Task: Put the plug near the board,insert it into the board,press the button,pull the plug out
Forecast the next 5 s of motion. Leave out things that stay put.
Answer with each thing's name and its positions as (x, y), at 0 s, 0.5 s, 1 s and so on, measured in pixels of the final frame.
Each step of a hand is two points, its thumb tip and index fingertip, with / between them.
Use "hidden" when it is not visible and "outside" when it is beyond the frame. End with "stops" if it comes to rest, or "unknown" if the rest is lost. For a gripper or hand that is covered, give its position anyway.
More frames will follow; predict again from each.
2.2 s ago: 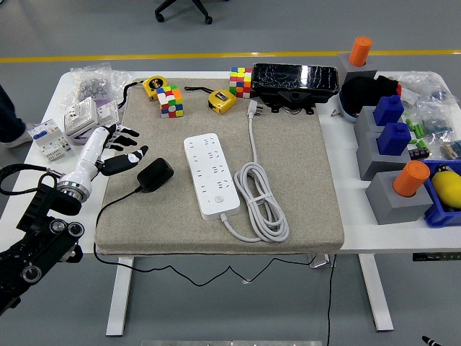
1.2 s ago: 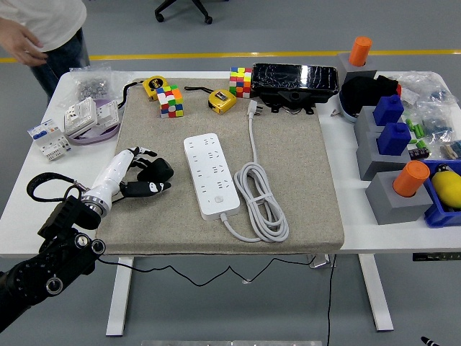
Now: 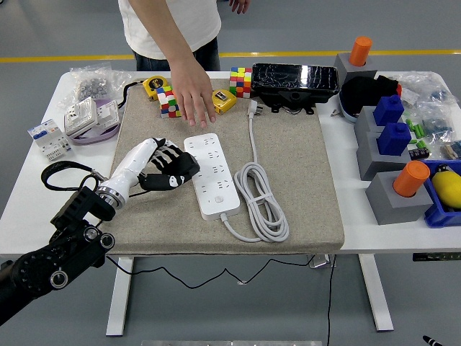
black power adapter plug: (181, 168) (187, 170) (187, 170) (185, 172) (184, 174) (184, 174) (184, 174) (184, 174) (184, 174) (188, 173) (192, 172)
left robot hand: (189, 177)/(182, 154) (196, 179)/(189, 155) (195, 180)/(188, 155) (192, 182)/(186, 156) (190, 183)/(185, 157) (192, 184)/(187, 155) (196, 186)/(189, 147) (196, 184)/(183, 147) (199, 196)/(181, 161) (209, 200)/(190, 165) (218, 198)/(204, 164)
human hand on the left: (212, 102)/(213, 121) (209, 114)/(210, 135) (210, 115)/(211, 135) (210, 115)/(211, 135) (210, 115)/(211, 135) (210, 115)/(211, 135) (210, 115)/(211, 135) (210, 115)/(211, 135) (211, 116)/(211, 135) (216, 118)/(217, 137) (222, 131)/(214, 148)
human hand on the right: (230, 5)/(233, 11) (222, 7)/(225, 12) (219, 6)/(223, 12) (220, 7)/(224, 13) (219, 7)/(223, 13) (218, 7)/(222, 13) (218, 6)/(221, 12) (218, 6)/(221, 12) (218, 7)/(221, 13) (218, 6)/(221, 12) (217, 2)/(220, 6)

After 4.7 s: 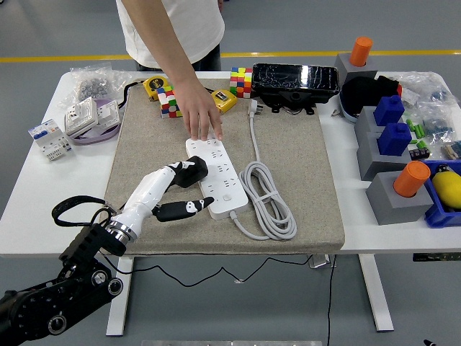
left robot hand: (213, 199)/(194, 164) (220, 197)/(210, 164) (233, 197)/(225, 164) (242, 199)/(235, 164) (239, 197)/(232, 164) (249, 197)/(243, 163) (232, 221)/(232, 191) (226, 226)/(228, 194) (221, 231)/(226, 197) (230, 194)/(230, 163) (215, 160)/(212, 147)
human hand on the left: (219, 120)/(220, 139) (224, 139)/(210, 154) stops

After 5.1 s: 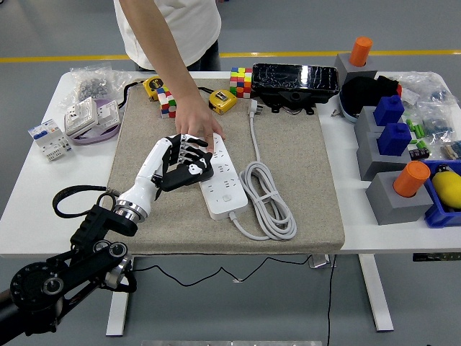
black power adapter plug: (194, 170) (194, 170) (194, 170) (194, 170) (194, 170) (194, 170) (194, 170) (194, 170) (196, 169) (191, 164) (167, 164)
left robot hand: (211, 154)/(207, 145) (213, 157)/(210, 148) (233, 207)/(233, 187) (228, 222)/(227, 189) (232, 227)/(230, 196) (233, 207)/(229, 180) (227, 155)/(220, 134) (214, 178)/(205, 144) (209, 182)/(200, 153) (202, 176)/(197, 150) (178, 175)/(171, 151)
human hand on the left: (225, 138)/(210, 154) (223, 139)/(210, 154) (224, 138)/(210, 154) (223, 138)/(210, 154) (224, 138)/(210, 154) (224, 138)/(210, 154) (224, 138)/(210, 154) (224, 138)/(210, 154) (224, 139)/(210, 154) (218, 122)/(206, 137) (205, 78)/(194, 97)
human hand on the right: (216, 0)/(220, 3) outside outside outside (216, 0)/(220, 3) (216, 0)/(220, 3) (216, 0)/(220, 3) (216, 0)/(220, 3) (216, 0)/(220, 2) (218, 0)/(223, 3) (223, 1)/(230, 4)

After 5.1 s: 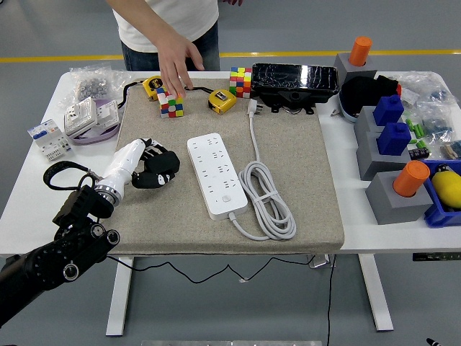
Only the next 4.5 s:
left robot hand: (174, 175)/(166, 151) (178, 168)/(161, 136) (147, 121)/(133, 107) (132, 118)/(122, 107) (129, 119)/(118, 107) (127, 118)/(117, 108) (130, 124)/(120, 113) (130, 128)/(121, 117) (132, 126)/(123, 115) (134, 124)/(125, 114)
right robot hand: (422, 345)/(427, 339) (424, 345)/(429, 340) (421, 345)/(426, 337) (421, 345)/(426, 334) (421, 345)/(426, 330) (420, 345)/(425, 330) (419, 345)/(424, 331) (418, 345)/(423, 334) (420, 345)/(425, 334) (423, 345)/(428, 333)
human hand on the left: (202, 69)/(192, 89) (66, 4)/(62, 9) (108, 23)/(105, 29) outside outside outside outside outside outside outside
human hand on the right: (224, 1)/(232, 4) (207, 50)/(216, 60) outside outside outside outside outside outside outside outside

